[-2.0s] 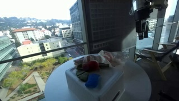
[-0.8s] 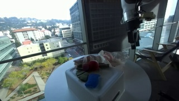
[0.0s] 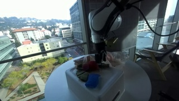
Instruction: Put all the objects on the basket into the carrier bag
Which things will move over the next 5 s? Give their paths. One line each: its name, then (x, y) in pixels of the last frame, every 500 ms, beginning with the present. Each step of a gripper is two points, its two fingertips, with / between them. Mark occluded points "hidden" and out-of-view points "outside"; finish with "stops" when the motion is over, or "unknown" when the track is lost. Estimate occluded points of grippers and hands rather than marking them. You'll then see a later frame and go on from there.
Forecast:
red plush radish with green leaves: (88, 70) (88, 70) (88, 70) (89, 63) (100, 46) (111, 40) (114, 50) (114, 57) (112, 60) (111, 62) (113, 65)
gripper: (105, 61)/(101, 67) (99, 62)/(96, 67) (97, 65)/(95, 69) (97, 63)/(96, 64) (104, 39)/(104, 39) (127, 37)/(126, 38) (128, 52)/(127, 53) (118, 52)/(117, 53) (115, 58)/(114, 59) (113, 53)/(110, 56) (113, 48)/(108, 52)

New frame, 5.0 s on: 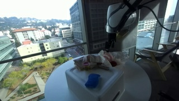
metal-handled utensil: (101, 66) (101, 66) (101, 66) (100, 66) (100, 67) (99, 63) (108, 57) (115, 55) (112, 61) (110, 63) hidden
gripper: (113, 48)/(108, 52) (111, 57)/(108, 61) (111, 66)/(109, 71) (107, 67)/(106, 73) (106, 68)/(105, 72) (106, 65)/(106, 67) (118, 52)/(118, 54) (127, 50)/(126, 52) (120, 58)/(119, 60) (116, 58)/(114, 61) (113, 54)/(110, 60)

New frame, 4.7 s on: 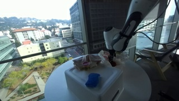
gripper: (115, 57)/(113, 61) (110, 51)/(107, 58) (99, 52)/(96, 58) (98, 60)/(96, 66) (95, 62)/(95, 67) (96, 61)/(96, 61) (95, 43)/(95, 44) (104, 22)/(103, 23) (103, 35)/(101, 38) (101, 53)/(98, 58) (95, 59)/(91, 64)

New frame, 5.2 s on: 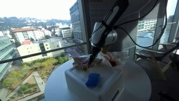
pale pink cloth: (86, 62) (86, 60) (96, 45) (111, 30) (125, 32) (123, 39) (117, 37) (113, 43) (112, 50) (113, 55) (114, 59)
gripper: (95, 60)/(92, 64) (93, 59)/(92, 60) (98, 37)/(97, 37) (116, 15)/(116, 16) (129, 15)/(128, 16) (125, 26)/(125, 27) (120, 23)/(119, 24) (116, 29)/(116, 31) (115, 39)/(115, 40) (118, 46)/(117, 47) (115, 53)/(114, 54)

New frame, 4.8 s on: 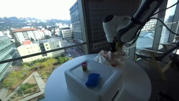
pale pink cloth: (113, 58) (114, 60) (115, 62) stops
yellow tub with pink lid: (84, 66) (84, 66) (84, 66) (84, 66) (84, 66) (84, 66) (84, 66) (84, 67) (87, 63) (97, 55) (113, 50)
gripper: (116, 51)/(115, 52) (113, 55)/(112, 56) (113, 62)/(112, 62) (112, 53)/(109, 57) (107, 46)/(102, 51) (92, 56)/(86, 62) (90, 59)/(84, 64) (88, 66)/(83, 72) (87, 66)/(85, 70) (98, 49)/(96, 52) (114, 51)/(112, 53)

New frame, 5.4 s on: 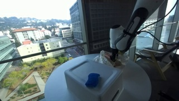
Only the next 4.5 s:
yellow tub with pink lid: (114, 61) (114, 64) (114, 65) hidden hidden hidden hidden hidden hidden hidden
blue sponge: (93, 80) (93, 80) (93, 80) (93, 80) (93, 80) (93, 80) (93, 80) (95, 80) (96, 80) (100, 70)
gripper: (116, 59)/(114, 61) (114, 48)/(110, 53) (104, 45)/(100, 51) (96, 60)/(93, 66) (101, 70)/(100, 78) (93, 70)/(84, 77) (94, 70)/(82, 75) (101, 76)/(87, 78) (106, 81)/(92, 81) (104, 78)/(96, 77)

